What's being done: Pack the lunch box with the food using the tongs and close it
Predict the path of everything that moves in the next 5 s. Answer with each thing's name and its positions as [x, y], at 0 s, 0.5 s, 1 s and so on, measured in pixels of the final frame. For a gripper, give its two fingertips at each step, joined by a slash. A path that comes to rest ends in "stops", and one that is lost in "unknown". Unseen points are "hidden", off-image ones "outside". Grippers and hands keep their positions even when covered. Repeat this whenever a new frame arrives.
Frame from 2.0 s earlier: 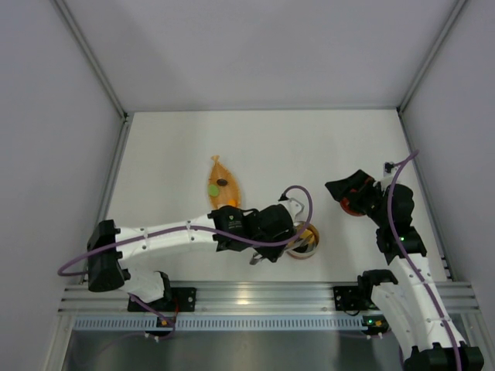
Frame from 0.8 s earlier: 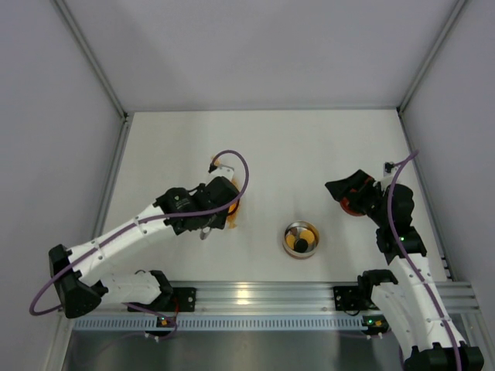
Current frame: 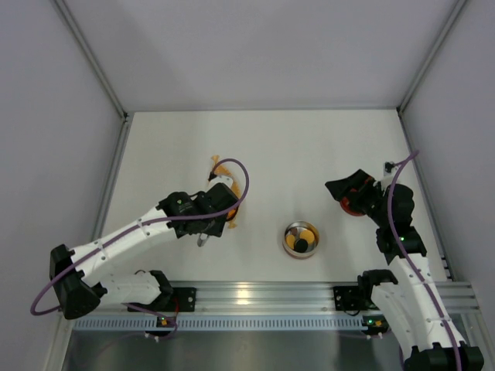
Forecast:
metal tongs: [214, 220] [214, 220] [213, 220] [213, 218] [216, 215] [217, 201] [239, 214] [266, 233] [283, 246] [282, 242] [270, 228]
robot's left gripper: [205, 223]/[217, 227] [204, 223]/[216, 227] [202, 224]/[214, 228] [202, 222]/[214, 226] [206, 221]/[215, 223] [209, 205]/[217, 207] [248, 217]/[256, 222] [275, 242]/[282, 249] [278, 246]/[284, 252] [275, 243]/[285, 252] [254, 215]/[266, 221]

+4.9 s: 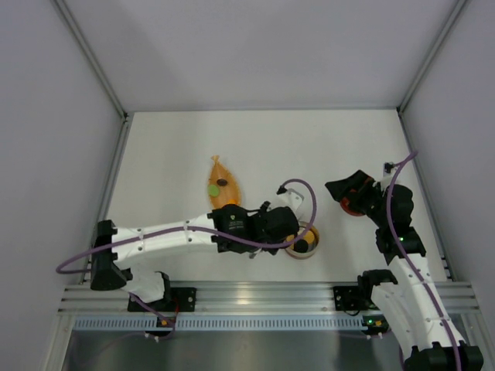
metal tongs: [277, 233] [244, 211] [216, 192] [217, 192] [216, 195] [216, 195] [214, 191] [261, 215] [284, 244] [287, 248] [288, 249]
dark brown oval food piece: [222, 182] hidden hidden hidden hidden hidden hidden [288, 199] hidden hidden hidden
robot's left gripper: [266, 231]/[277, 238] [204, 195]/[217, 196] [207, 199]/[220, 200] [208, 200]/[220, 201] [207, 201]/[219, 202] [209, 202]/[218, 203] [208, 194]/[216, 195] [248, 214]/[256, 219] [277, 245]/[284, 253] [280, 247]/[286, 254] [279, 245]/[288, 255]

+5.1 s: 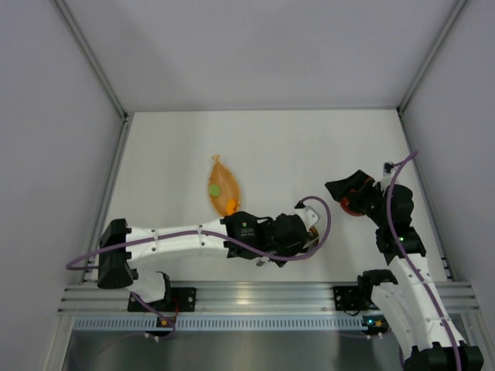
metal tongs: [288, 249] [260, 230] [219, 204] [218, 214] [218, 217] [216, 217] [214, 218] [215, 213] [226, 203] [267, 231] [285, 253]
orange fish-shaped food piece: [231, 206] [231, 206] [231, 206] [231, 207] [231, 209] [230, 211] [229, 212] [228, 207] [239, 191] [288, 219] [308, 240]
robot's left gripper: [279, 245]/[288, 255] [266, 225]/[278, 235] [209, 208]/[223, 211] [207, 220]/[221, 223] [207, 221]/[220, 223] [207, 220]/[219, 222] [207, 222]/[217, 223] [207, 213]/[216, 214] [213, 203]/[221, 204] [262, 237]/[269, 242] [276, 254]/[283, 260]

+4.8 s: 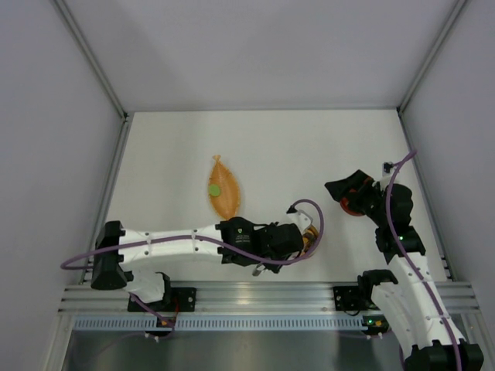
metal tongs: [284, 254] [286, 252] [289, 250] [290, 250] [268, 222] [217, 195] [209, 200] stops
robot's left gripper: [275, 254]/[282, 261] [279, 249]/[286, 255] [281, 249]/[288, 256] [281, 248]/[291, 257] [275, 233]/[287, 243] [201, 196]/[215, 197] [201, 209]/[215, 210] [200, 210]/[214, 211] [200, 210]/[213, 211] [200, 210]/[211, 211] [198, 207]/[209, 209]

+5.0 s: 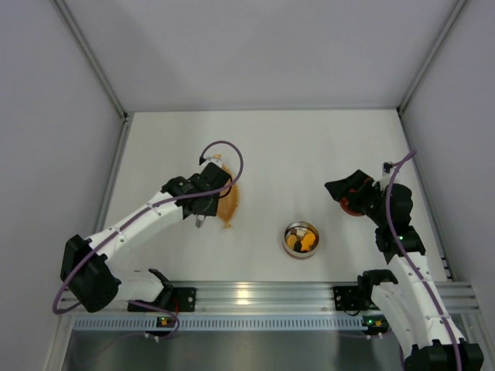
metal tongs: [209, 201] [209, 198] [211, 199] [211, 200] [211, 202] [212, 203] [213, 203] [218, 199] [248, 212] [264, 231] [266, 239]
green round food piece: hidden hidden hidden hidden hidden hidden hidden [230, 182] [278, 200] [296, 223] [299, 233]
robot's left gripper: [198, 207]/[209, 209] [202, 202]/[213, 204] [201, 204]/[214, 206] [200, 207]/[212, 209] [201, 207]/[211, 209] [203, 205]/[211, 207] [209, 207]/[214, 209] [214, 204]/[220, 206] [243, 218]/[248, 221] [261, 238]/[266, 241] [259, 244]/[264, 246]

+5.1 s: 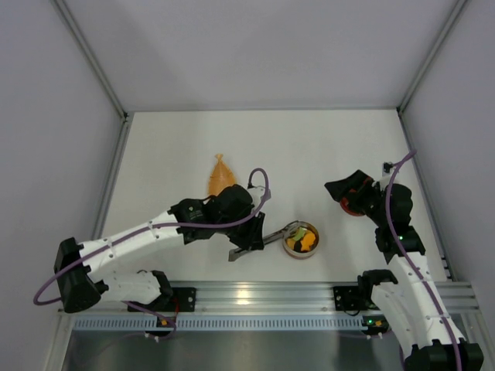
metal tongs: [266, 240] [265, 244] [265, 248] [263, 246] [264, 241] [264, 230] [260, 215] [255, 200] stops
robot's left gripper: [258, 245]/[263, 247] [257, 248]/[261, 250] [257, 253]/[261, 256] [254, 250]/[262, 254] [252, 244]/[262, 249] [252, 232]/[263, 238] [240, 202]/[254, 205] [240, 204]/[261, 207] [242, 195]/[265, 198] [248, 183]/[271, 186] [251, 186]/[273, 189]
robot's right gripper: [327, 183]/[345, 193] [327, 183]/[345, 193] [327, 183]/[345, 193] [327, 183]/[345, 193] [327, 183]/[345, 193] [327, 183]/[345, 193] [329, 182]/[348, 193] [340, 182]/[364, 195] [380, 190]/[395, 202] [370, 200]/[380, 208] [369, 207]/[369, 207]

